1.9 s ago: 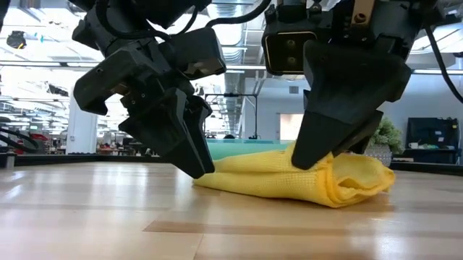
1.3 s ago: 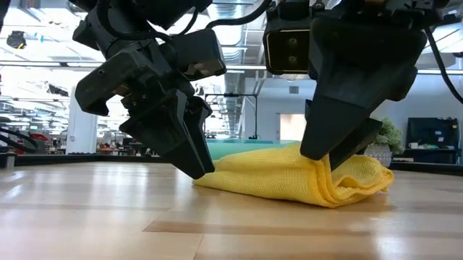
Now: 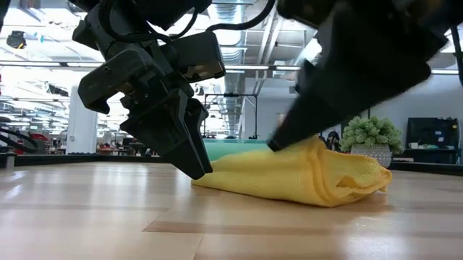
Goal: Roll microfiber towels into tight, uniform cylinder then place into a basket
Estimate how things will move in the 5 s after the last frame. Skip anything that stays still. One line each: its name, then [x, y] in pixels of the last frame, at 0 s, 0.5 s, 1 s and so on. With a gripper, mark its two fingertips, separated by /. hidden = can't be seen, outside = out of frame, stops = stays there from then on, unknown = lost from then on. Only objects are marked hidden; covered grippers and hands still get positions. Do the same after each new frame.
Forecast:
yellow microfiber towel: [297, 174] [293, 175] [290, 176] [288, 177] [289, 177] [289, 177] [289, 177] [289, 178] [289, 178] [269, 182] [252, 177]
robot's left gripper: [210, 174]/[203, 176] [208, 175]/[202, 177] [193, 159]/[179, 167] [213, 123]/[187, 137] [234, 167]/[218, 182] [218, 132]/[203, 146] [221, 155]/[200, 172] [221, 177]/[206, 191] [215, 185]/[214, 187] [175, 197]/[174, 197] [156, 194]/[156, 193]
robot's right gripper: [275, 140]/[269, 146] [312, 192]/[308, 191] [323, 221]/[318, 215] [329, 225]/[321, 217] [330, 225]/[321, 218] [330, 225]/[322, 218] [330, 225]/[321, 218] [331, 226]/[322, 218] [330, 226]/[321, 218] [353, 233]/[337, 225] [370, 206]/[347, 196]

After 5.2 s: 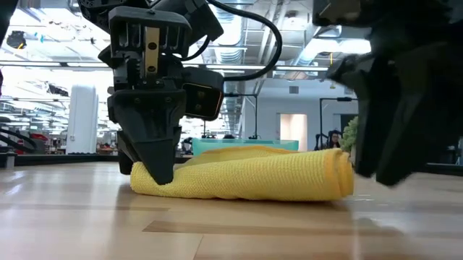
yellow microfiber towel: [246, 174] [238, 173] [235, 173] [232, 173] [229, 173] [227, 174] [226, 174] [225, 175] [223, 175] [218, 176] [216, 176]
robot's left gripper: [157, 193]/[157, 192] [153, 191]/[154, 190] [151, 190]/[152, 189] [148, 189]/[148, 187] [148, 188]/[148, 187] [143, 186]/[143, 185] [144, 186]/[144, 185] [144, 186]/[145, 184] [146, 185]/[146, 184] [145, 189]/[145, 180] [136, 192]/[123, 172]
robot's right gripper: [384, 188]/[360, 179] [369, 115]/[350, 105] [349, 130]/[321, 121] [337, 167]/[313, 155] [339, 187]/[300, 162] [348, 202]/[313, 180] [347, 107]/[305, 106] [341, 179]/[303, 165] [333, 209]/[304, 192] [305, 197]/[301, 193] [303, 196]/[301, 194]

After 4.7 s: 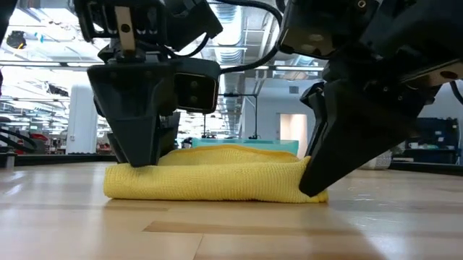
yellow microfiber towel: [217, 176] [216, 176] [218, 175] [222, 174] [226, 173] [227, 173] [226, 173] [224, 173] [219, 172] [214, 171] [211, 171]
robot's left gripper: [143, 192]/[138, 173] [121, 172]/[104, 152] [126, 71]/[90, 56] [145, 116]/[113, 124] [170, 161]/[148, 176] [170, 148]/[152, 164] [169, 173]/[151, 187] [151, 194]/[150, 194] [137, 169]/[138, 167] [148, 164]/[150, 162] [147, 166]/[149, 164]
robot's right gripper: [303, 196]/[302, 195] [304, 196]/[303, 195] [300, 196]/[300, 195] [275, 189]/[276, 189] [274, 188]/[275, 188] [275, 189]/[276, 189] [276, 189]/[276, 189] [282, 189]/[282, 189] [293, 177]/[291, 179] [284, 176]/[280, 179] [333, 179]/[309, 186]

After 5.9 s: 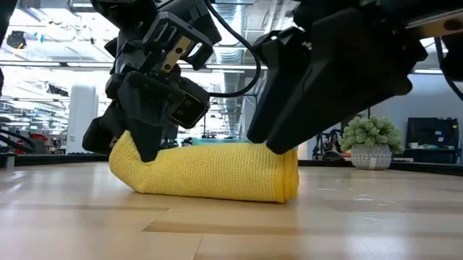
yellow microfiber towel: [206, 170] [204, 171] [202, 171] [199, 172] [198, 171] [197, 170] [195, 172] [196, 168] stops
robot's left gripper: [145, 167]/[147, 165] [142, 168]/[144, 166] [141, 168]/[143, 166] [140, 169]/[141, 167] [140, 169]/[142, 167] [139, 175]/[142, 165] [122, 187]/[113, 170] [124, 105]/[108, 94] [155, 113]/[129, 114] [160, 145]/[138, 149] [161, 130]/[134, 136]
robot's right gripper: [271, 147]/[251, 138] [244, 124]/[230, 120] [248, 194]/[234, 182] [231, 169]/[221, 160] [238, 179]/[235, 171] [245, 185]/[241, 177] stops

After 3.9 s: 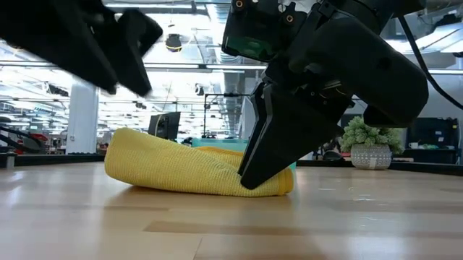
yellow microfiber towel: [197, 166] [197, 167] [197, 166] [202, 176] [200, 177] [199, 177] [198, 176] stops
robot's left gripper: [149, 89]/[119, 84] [163, 140]/[142, 143] [161, 125]/[132, 129] [156, 173]/[139, 180] [146, 181]/[128, 186] [144, 183]/[128, 187] [142, 184]/[126, 190] stops
robot's right gripper: [245, 186]/[242, 179] [246, 186]/[242, 179] [246, 186]/[242, 179] [246, 186]/[242, 179] [245, 186]/[241, 179] [247, 189]/[242, 183] [247, 101]/[236, 110] [267, 158]/[248, 146] [257, 179]/[248, 167] [249, 129]/[243, 123] [254, 134]/[243, 128]

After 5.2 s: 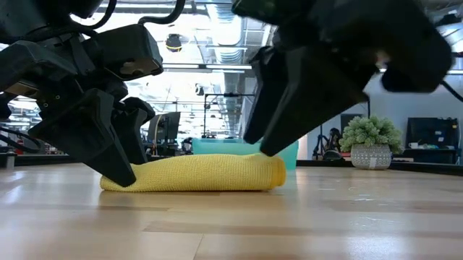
yellow microfiber towel: [196, 173] [194, 174] [193, 175] [187, 174] [180, 169] [175, 168] [177, 171] [178, 173] [179, 174] [154, 170] [143, 170]
robot's left gripper: [141, 185]/[125, 190] [139, 186]/[123, 191] [136, 188]/[119, 194] [133, 189]/[113, 197] [121, 149]/[97, 164] [126, 118]/[101, 134] [137, 148]/[114, 166] [140, 164]/[120, 180] [138, 175]/[124, 188] [105, 174]/[102, 174] [73, 179]/[73, 176]
robot's right gripper: [261, 148]/[245, 137] [247, 163]/[233, 148] [251, 196]/[240, 176] [234, 185]/[234, 182] [233, 186]/[234, 186] [225, 186]/[225, 186] [225, 187]/[225, 186] [225, 186]/[225, 186] [215, 185]/[216, 184] [203, 177]/[203, 178] [192, 166]/[194, 169]

